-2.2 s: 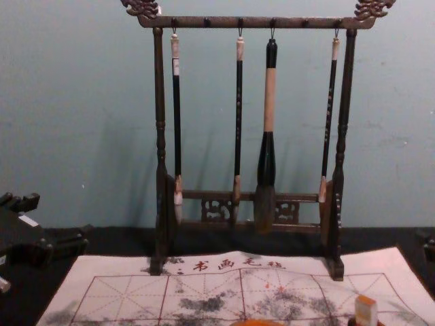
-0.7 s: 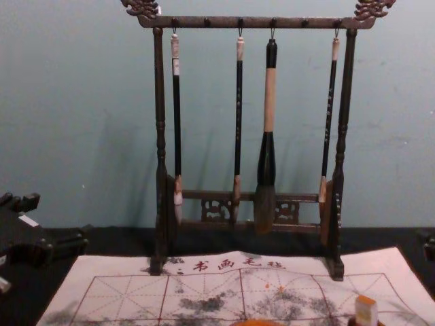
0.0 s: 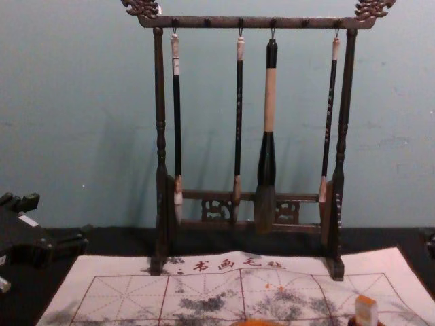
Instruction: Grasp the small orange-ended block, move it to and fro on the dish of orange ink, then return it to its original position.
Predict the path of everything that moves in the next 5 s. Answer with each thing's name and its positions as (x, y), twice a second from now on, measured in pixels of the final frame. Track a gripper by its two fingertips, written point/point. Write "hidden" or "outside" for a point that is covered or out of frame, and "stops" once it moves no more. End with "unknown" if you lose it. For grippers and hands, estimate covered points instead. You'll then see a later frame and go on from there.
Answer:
small orange-ended block: (366, 322) (366, 322) (366, 322) (366, 322) (366, 322) (366, 322) (366, 322) (365, 323) (365, 324) (367, 310) (370, 288)
robot's right gripper: (426, 232)/outside (404, 221)/outside (363, 274)/(403, 236) (342, 310)/(379, 270) outside/(375, 289) outside/(375, 290) (342, 324)/(370, 294) (352, 314)/(364, 302) (359, 311)/(363, 307) (360, 311)/(363, 306) (366, 287)/(370, 283)

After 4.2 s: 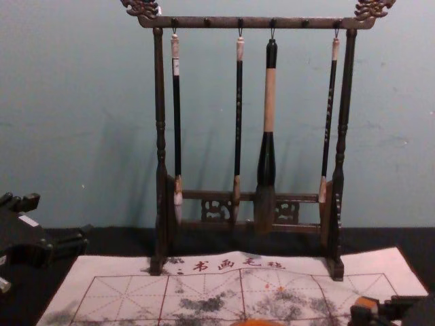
small orange-ended block: (365, 324) (368, 301) (371, 279) (358, 260) (317, 264) (276, 289) (247, 309) (231, 318) (236, 311) (256, 304) (277, 315)
robot's right gripper: (359, 311)/(363, 307) (363, 303)/(367, 299) (369, 272)/(373, 268) (360, 227)/(364, 224) (309, 237)/(313, 234) (268, 273)/(272, 268) (231, 296)/(235, 291) (221, 305)/(224, 300) (228, 291)/(232, 287) (249, 284)/(253, 279) (270, 298)/(273, 293)

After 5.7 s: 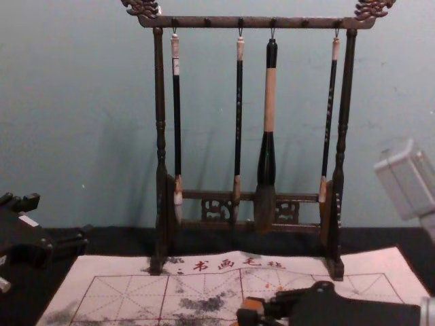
small orange-ended block: (253, 325) (260, 320) (267, 315) (272, 313) (267, 324) (249, 324) (251, 315) (269, 312) (271, 320) (250, 324) (251, 314)
robot's right gripper: (244, 313)/(248, 308) (234, 305)/(237, 300) (248, 288)/(252, 284) (267, 292)/(271, 288) (261, 312)/(264, 307) (239, 316)/(243, 310) (243, 294)/(246, 290) (264, 292)/(267, 288) (266, 306)/(269, 301) (240, 312)/(243, 307) (244, 296)/(248, 291)

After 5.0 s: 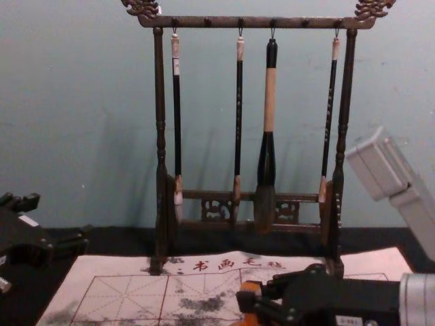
small orange-ended block: (251, 314) (266, 313) (264, 320) (247, 321) (270, 298) (312, 287) (357, 288) (382, 292) (375, 299) (368, 307) (362, 317)
robot's right gripper: (244, 296)/(248, 291) (261, 295)/(265, 291) (258, 304)/(261, 299) (239, 306)/(242, 301) (258, 281)/(262, 277) (314, 252)/(317, 248) (363, 258)/(367, 254) (373, 272)/(377, 267) (364, 279)/(368, 274) (357, 290)/(360, 286) (355, 301)/(359, 297)

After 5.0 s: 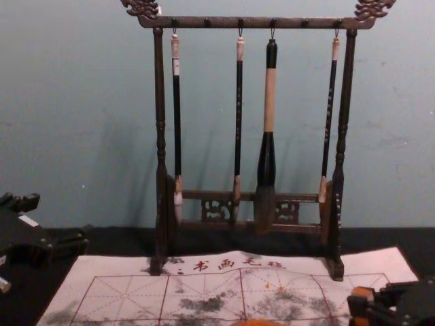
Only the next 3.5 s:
robot's right gripper: (355, 301)/(359, 297) (356, 301)/(359, 297) (348, 305)/(361, 291) (339, 314)/(367, 283) (336, 285)/(373, 246) (392, 249)/outside (416, 286)/outside (415, 285)/outside

